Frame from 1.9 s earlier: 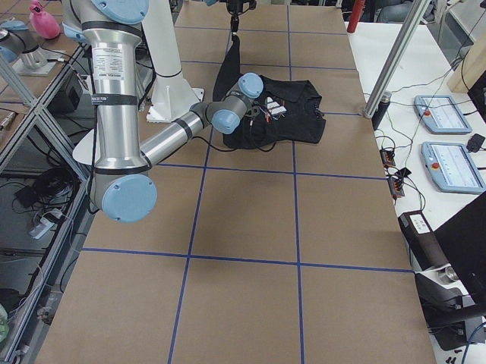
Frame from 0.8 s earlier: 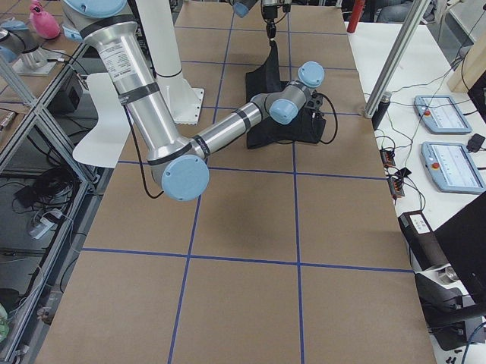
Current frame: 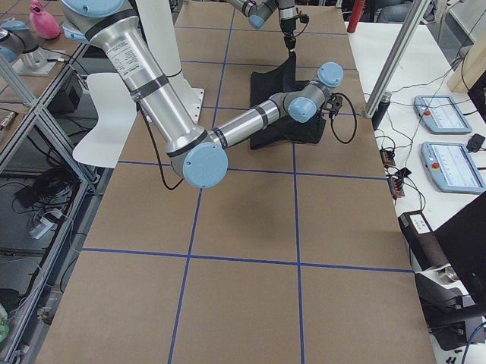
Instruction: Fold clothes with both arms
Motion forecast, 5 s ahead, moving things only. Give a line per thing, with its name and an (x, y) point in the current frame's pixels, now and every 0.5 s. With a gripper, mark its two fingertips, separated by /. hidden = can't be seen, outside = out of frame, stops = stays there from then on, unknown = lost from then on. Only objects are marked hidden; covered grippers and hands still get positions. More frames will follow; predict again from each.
robot's left gripper: (291, 57)/(291, 57) (297, 60)/(297, 60) (301, 60)/(301, 60) (309, 60)/(309, 60) (310, 62)/(310, 62) (309, 64)/(309, 64) (310, 63)/(311, 64) (311, 62)/(312, 63) (309, 57)/(316, 61) (312, 52)/(319, 56) (312, 48)/(319, 51)
robot's right gripper: (302, 115)/(301, 116) (306, 121)/(305, 122) (313, 127)/(313, 128) (319, 124)/(319, 125) (321, 127)/(321, 128) (322, 133)/(322, 134) (323, 129)/(323, 129) (324, 123)/(323, 125) (326, 115)/(321, 129) (308, 123)/(302, 138) (281, 130)/(276, 146)

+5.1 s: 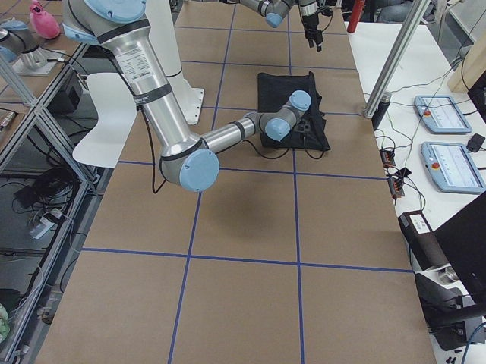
black t-shirt: (292, 112) (291, 112) (291, 112) (286, 114) (273, 117) (258, 116) (250, 116) stops
robot's left gripper: (312, 48)/(319, 51) (312, 47)/(319, 51) (312, 47)/(319, 51) (312, 48)/(319, 51) (312, 48)/(319, 51) (312, 48)/(319, 51) (311, 49)/(318, 52) (299, 60)/(304, 64) (283, 68)/(287, 74) (271, 71)/(275, 78) (265, 73)/(268, 80)
robot's right gripper: (278, 131)/(273, 147) (270, 134)/(266, 149) (266, 139)/(265, 144) (254, 140)/(253, 140) (227, 129)/(227, 129) (202, 113)/(202, 114) (195, 104)/(193, 111) (214, 96)/(209, 112) (232, 90)/(228, 107) (239, 86)/(234, 104) (241, 86)/(236, 103)

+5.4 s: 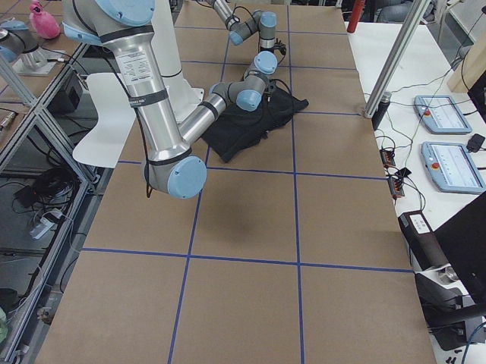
black t-shirt: (250, 116) (250, 116) (250, 116) (251, 116) (252, 115) (253, 114) (262, 111) (271, 108) (276, 107) stops
robot's left gripper: (264, 74)/(267, 81) (264, 76)/(266, 82) (263, 78)/(265, 83) (263, 79)/(264, 83) (264, 81)/(264, 81) (271, 77)/(271, 77) (288, 78)/(288, 79) (305, 79)/(305, 79) (316, 80)/(317, 81) (322, 82)/(322, 82) (324, 82)/(324, 82)
robot's right gripper: (242, 86)/(237, 103) (242, 86)/(237, 104) (243, 87)/(238, 104) (243, 87)/(238, 104) (243, 87)/(238, 104) (245, 87)/(240, 104) (247, 87)/(242, 105) (248, 89)/(243, 106) (249, 90)/(243, 107) stops

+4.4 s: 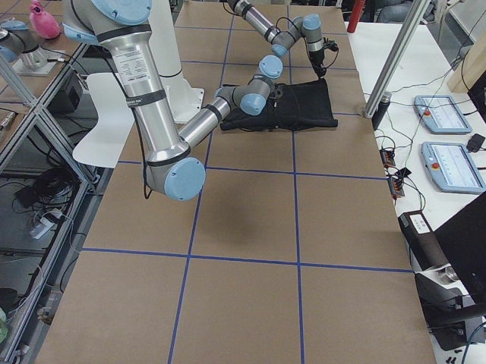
robot's left gripper: (321, 82)/(321, 82) (324, 82)/(324, 82) (324, 82)/(325, 83) (325, 73)/(330, 78) (322, 68)/(327, 73) (314, 63)/(319, 68) (311, 61)/(315, 66) stops
robot's right gripper: (250, 92)/(244, 109) (251, 93)/(245, 110) (252, 92)/(246, 110) (256, 90)/(251, 107) (255, 94)/(252, 110) (250, 100)/(248, 115) (244, 107)/(245, 120) (243, 113)/(246, 124) (244, 113)/(246, 124) (244, 117)/(247, 128) (244, 118)/(247, 129)

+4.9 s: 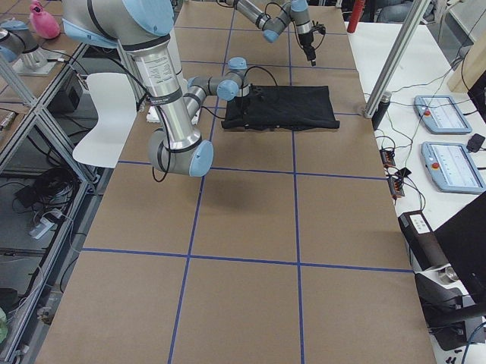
robot's right gripper: (244, 118)/(247, 128) (244, 120)/(247, 130) (246, 122)/(250, 132) (249, 125)/(253, 134) (250, 131)/(255, 140) (247, 123)/(252, 132) (242, 120)/(248, 129) (244, 119)/(250, 127) (244, 121)/(251, 129) (244, 124)/(251, 132) (246, 127)/(252, 135)

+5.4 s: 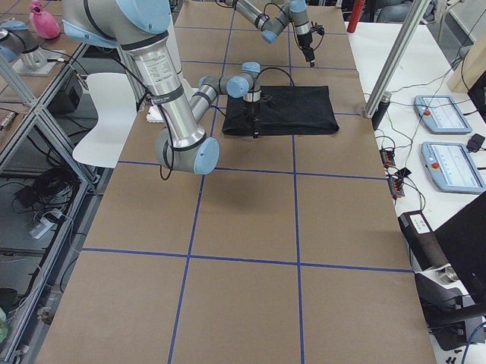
robot's right gripper: (249, 130)/(255, 138) (252, 137)/(259, 145) (254, 129)/(261, 138) (261, 117)/(269, 125) (266, 117)/(274, 125) (265, 123)/(272, 131) (266, 126)/(274, 135) (271, 137)/(279, 146) (275, 138)/(284, 147) (277, 125)/(286, 135) (281, 118)/(289, 127)

